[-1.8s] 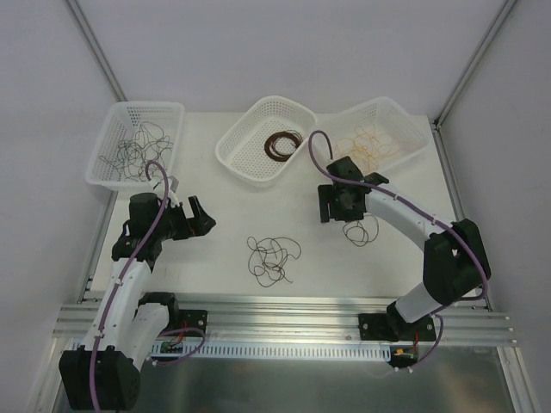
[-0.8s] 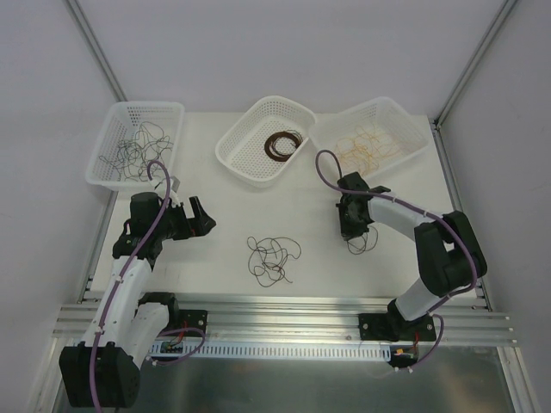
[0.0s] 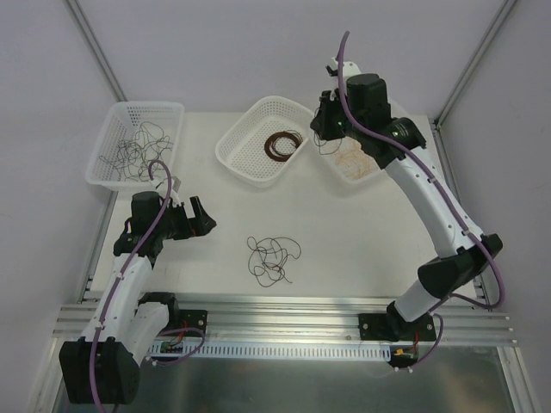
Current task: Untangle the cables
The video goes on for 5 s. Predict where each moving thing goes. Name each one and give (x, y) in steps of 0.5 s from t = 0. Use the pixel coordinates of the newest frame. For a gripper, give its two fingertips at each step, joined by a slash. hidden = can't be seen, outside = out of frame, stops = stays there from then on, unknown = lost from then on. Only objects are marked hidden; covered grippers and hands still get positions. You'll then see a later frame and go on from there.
thin dark brown cable: (326, 138) (261, 161) (244, 161) (244, 162) (244, 162) (244, 162) hidden (244, 162) stops
thin dark brown cable: (270, 259) (270, 259) (270, 259) (270, 259) (270, 259) (272, 258) (279, 213) (276, 167) (283, 182) (282, 179) (281, 175)
thin dark brown cable: (275, 260) (275, 260) (275, 260) (275, 260) (275, 260) (276, 260) (278, 243) (270, 210) (279, 230) (280, 226) (295, 224)
robot's left gripper: (189, 225)/(215, 222) (190, 225)/(215, 222) (201, 228)/(224, 227) (228, 246)/(248, 243) (247, 243)/(261, 241) (261, 236)/(262, 236) (274, 166)/(275, 166) (278, 117)/(279, 118) (288, 132)/(289, 133) (284, 136)/(285, 136) (264, 128)/(265, 129)
robot's right gripper: (313, 125)/(313, 125) (258, 140)/(270, 138) (271, 167)/(288, 164) (302, 230)/(321, 226) (306, 243)/(331, 239) (308, 247)/(333, 243) (317, 232)/(344, 229) (321, 230)/(348, 226) (291, 227)/(312, 219) (282, 225)/(293, 221) (295, 211)/(302, 211)

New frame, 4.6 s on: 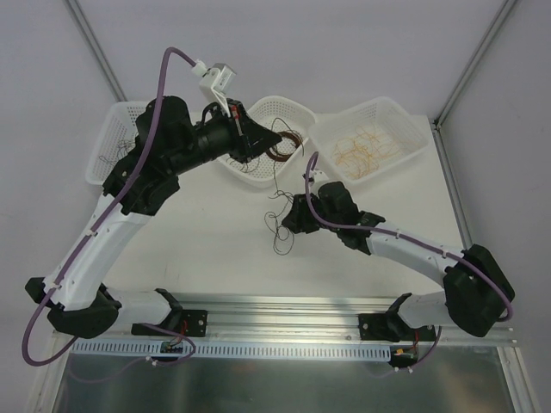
thin dark brown cable: (282, 179) (275, 174) (265, 174) (260, 184) (235, 207) (226, 222) (231, 231) (231, 233) (230, 234) (228, 236) (238, 210)
thin dark brown cable: (281, 225) (299, 227) (320, 240) (346, 247) (355, 251) stops
robot's left gripper: (280, 135)/(281, 135) (249, 123)/(250, 123) (212, 108)/(214, 108) (178, 113)/(180, 113) (190, 177)/(192, 177) (207, 194)/(209, 194) (231, 214)/(257, 215) (242, 225)/(270, 225) (248, 229)/(269, 227) (259, 230)/(260, 230) (263, 174)/(264, 174)
robot's right gripper: (283, 222)/(292, 219) (305, 215)/(311, 216) (341, 230)/(348, 231) (373, 233)/(381, 237) (372, 204)/(378, 209) (359, 233)/(370, 237) (353, 238)/(367, 242) (349, 238)/(373, 244) (348, 239)/(372, 245) (347, 239)/(371, 244) (353, 239)/(377, 244)

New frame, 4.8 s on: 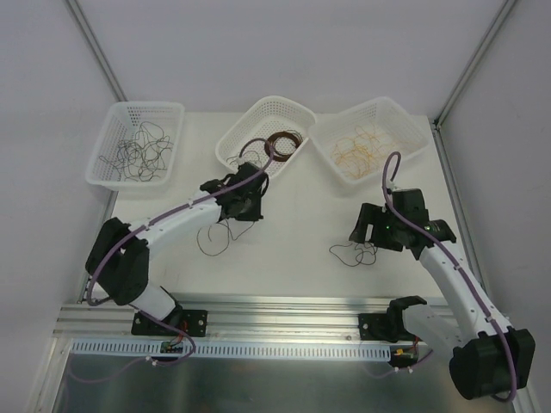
thin dark brown cable: (227, 234) (258, 162) (238, 103) (237, 106) (248, 147) stops
robot's left gripper: (256, 217)/(257, 217) (260, 114)/(261, 114) (239, 24)/(241, 24) (252, 47)/(254, 47) (247, 123)/(271, 120) (199, 130)/(221, 114) (205, 156)/(211, 135) (211, 156)/(212, 141) (212, 151)/(212, 149) (213, 159)/(214, 147) (214, 161)/(214, 144)
robot's right gripper: (351, 238)/(376, 243) (350, 241)/(374, 244) (352, 245)/(377, 247) (360, 245)/(386, 249) (364, 248)/(390, 254) (362, 247)/(388, 253) (362, 246)/(389, 252) (366, 244)/(392, 252) stops

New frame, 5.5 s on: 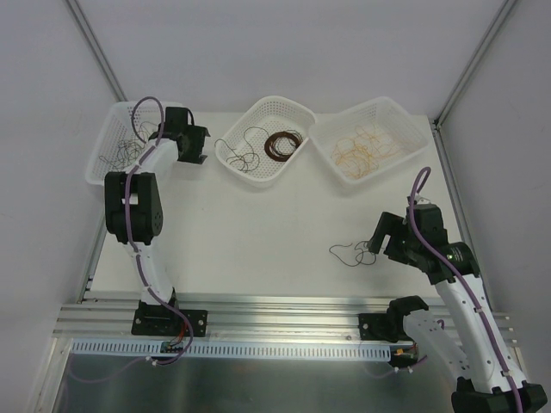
thin dark brown cable: (249, 145) (249, 145) (249, 145) (249, 144) (262, 133) (269, 128) (264, 143) stops
thin dark brown cable: (356, 254) (356, 254) (356, 254) (356, 254) (356, 254) (356, 254) (356, 254) (356, 254) (353, 253) (337, 250) (309, 244)
robot's left gripper: (205, 156)/(208, 137) (217, 146)/(225, 134) (223, 154)/(231, 146) (227, 150)/(228, 149) (235, 119)/(236, 118) (251, 95)/(252, 95) (248, 141)/(264, 138) (236, 149)/(264, 145) (221, 208)/(249, 208) (229, 224)/(257, 223) (250, 220)/(277, 218)
robot's right gripper: (369, 244)/(396, 253) (368, 243)/(395, 252) (368, 244)/(395, 253) (369, 246)/(396, 254) (370, 248)/(397, 255) (370, 248)/(398, 255) (372, 249)/(401, 256) (369, 252)/(400, 261) (354, 251)/(384, 257) (346, 250)/(348, 250) (311, 241)/(311, 241)

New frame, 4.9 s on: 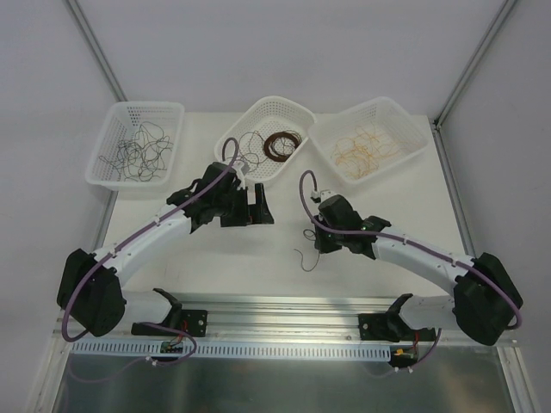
thin dark brown cable: (311, 246) (294, 228) (292, 227) (288, 190) (273, 143) (256, 128) (253, 143) stops
robot's left gripper: (247, 223)/(273, 220) (263, 213)/(286, 208) (286, 213)/(292, 210) (291, 194)/(292, 194) (268, 118)/(269, 118) (241, 116)/(260, 110) (219, 139)/(243, 129) (179, 182)/(209, 176) (124, 242)/(160, 233) (111, 269)/(146, 256) (117, 273)/(151, 259)
robot's right gripper: (316, 245)/(316, 245) (296, 228)/(296, 228) (294, 227)/(294, 227) (287, 227)/(306, 219) (317, 223)/(345, 214) (352, 230)/(384, 227) (382, 223)/(418, 227) (399, 214)/(437, 221) (443, 244)/(482, 252) (472, 260)/(511, 269) (469, 261)/(508, 270)

